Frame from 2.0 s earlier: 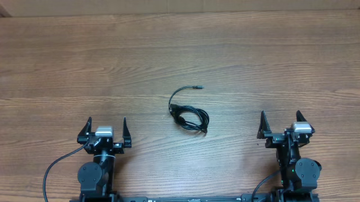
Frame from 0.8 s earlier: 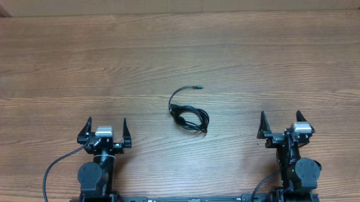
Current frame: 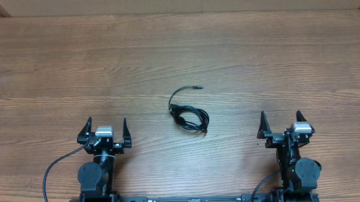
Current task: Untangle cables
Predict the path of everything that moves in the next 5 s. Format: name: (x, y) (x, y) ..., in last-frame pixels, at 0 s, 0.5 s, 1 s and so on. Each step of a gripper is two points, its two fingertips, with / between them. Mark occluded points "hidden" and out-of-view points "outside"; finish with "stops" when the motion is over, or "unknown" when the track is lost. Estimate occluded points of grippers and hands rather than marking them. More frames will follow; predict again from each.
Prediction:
tangled black cable bundle: (189, 113) (189, 113) (189, 113) (189, 113) (189, 113) (189, 113) (189, 113) (189, 113) (189, 113) (190, 113) (195, 107)
robot's left gripper: (92, 118)/(123, 119) (89, 115)/(122, 116) (73, 112)/(113, 115) (99, 102)/(135, 118) (127, 119)/(154, 144) (121, 114)/(151, 138) (117, 112)/(148, 134) (115, 110)/(147, 131) stops
robot's right gripper: (264, 113)/(296, 112) (268, 109)/(301, 107) (259, 121)/(293, 106) (259, 145)/(291, 122) (251, 156)/(278, 131) (250, 128)/(276, 113) (218, 116)/(231, 105) (186, 131)/(199, 111) (188, 124)/(201, 105) (190, 130)/(200, 115) (195, 125)/(195, 125)

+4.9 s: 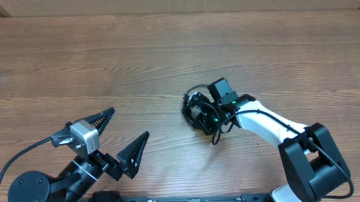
tangled black cable bundle: (196, 110) (190, 97) (192, 95) (172, 98) (163, 107) (157, 107) (159, 109) (195, 104) (179, 96) (167, 105) (166, 104)
robot's left gripper: (114, 110)/(147, 131) (107, 111)/(137, 123) (129, 108)/(142, 106) (149, 108)/(157, 102) (150, 107)/(158, 100) (151, 104)/(154, 102) (150, 105)/(152, 103) (150, 106)/(152, 104) (145, 108)/(161, 104) (146, 108)/(165, 110) (136, 101)/(155, 93)
robot's right gripper: (195, 125)/(195, 125) (190, 105)/(190, 105) (194, 106)/(194, 106) (178, 113)/(178, 113) (170, 123)/(170, 123) (164, 122)/(164, 122) (157, 105)/(157, 105) (180, 73)/(180, 73) (188, 63)/(188, 63) (184, 80)/(205, 72) (182, 116)/(196, 100)

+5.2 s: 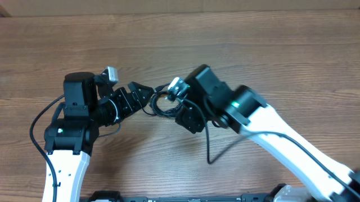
tangled black cable bundle: (166, 103) (166, 103) (166, 103) (166, 103) (166, 103) (163, 106) (160, 106) (160, 100) (171, 127) (172, 140) (172, 141)
robot's left gripper: (134, 102)/(151, 90) (125, 101)/(138, 82) (124, 101)/(138, 82) (124, 101)/(138, 82) (124, 101)/(138, 82) (119, 100)/(134, 81) (126, 100)/(143, 86) (129, 103)/(148, 96) (129, 103)/(147, 93) (132, 100)/(148, 88) (145, 102)/(156, 93)
robot's right gripper: (179, 123)/(189, 106) (170, 125)/(172, 107) (167, 119)/(168, 102) (167, 120)/(168, 111) (167, 115)/(167, 115) (162, 104)/(162, 104) (161, 91)/(161, 91) (164, 83)/(164, 83) (165, 91)/(168, 85) (182, 120)/(192, 105) (179, 131)/(189, 118)

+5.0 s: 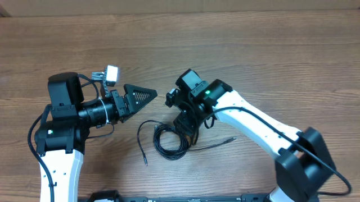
tangled black cable bundle: (172, 141) (172, 141) (172, 141) (171, 138) (166, 122) (162, 95) (159, 89) (151, 103) (146, 104) (154, 100) (161, 95)
robot's left gripper: (145, 102)/(156, 93) (147, 100)/(157, 93) (147, 100)/(157, 93) (148, 100)/(157, 94) (148, 100)/(157, 94) (146, 100)/(158, 96) (131, 106)/(150, 99) (138, 103)/(139, 103) (131, 105)/(131, 105) (127, 106)/(127, 106) (146, 96)/(146, 96)
robot's right gripper: (179, 131)/(189, 119) (178, 137)/(186, 126) (176, 136)/(184, 128) (175, 140)/(177, 138) (172, 119)/(172, 119) (172, 85)/(172, 84) (172, 85)/(172, 85) (160, 98)/(160, 98) (155, 95)/(155, 95) (164, 101)/(177, 85) (173, 113)/(189, 102)

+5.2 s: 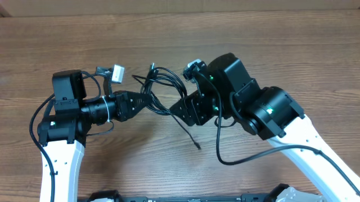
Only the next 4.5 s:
tangled black cable bundle: (164, 93) (175, 91) (228, 81) (213, 85) (181, 94) (155, 101) (153, 104) (149, 100) (156, 83) (153, 119)
robot's left gripper: (151, 98)/(151, 98) (154, 99)/(154, 99) (154, 99)/(154, 99) (148, 98)/(157, 100) (141, 100)/(154, 101) (139, 102)/(152, 103) (139, 103)/(151, 104) (136, 104)/(149, 103) (137, 107)/(147, 105) (134, 109)/(143, 107)
robot's right gripper: (174, 110)/(189, 100) (191, 86)/(192, 86) (226, 64)/(228, 64) (213, 69)/(213, 69) (175, 80)/(175, 80) (153, 92)/(153, 92) (149, 101)/(149, 101) (136, 96)/(136, 96) (172, 47)/(172, 47) outside

